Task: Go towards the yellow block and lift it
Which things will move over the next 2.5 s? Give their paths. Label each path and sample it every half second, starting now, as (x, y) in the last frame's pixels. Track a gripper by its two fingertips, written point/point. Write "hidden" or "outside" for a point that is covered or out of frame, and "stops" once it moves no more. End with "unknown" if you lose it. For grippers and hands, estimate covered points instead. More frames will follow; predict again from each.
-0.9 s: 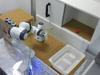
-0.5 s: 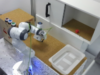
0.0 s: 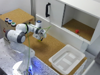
gripper: (41, 37)/(41, 37) (42, 37)/(39, 36) (43, 37)/(38, 35) (41, 37)/(37, 35) (42, 38)/(37, 36) (42, 39)/(38, 37)

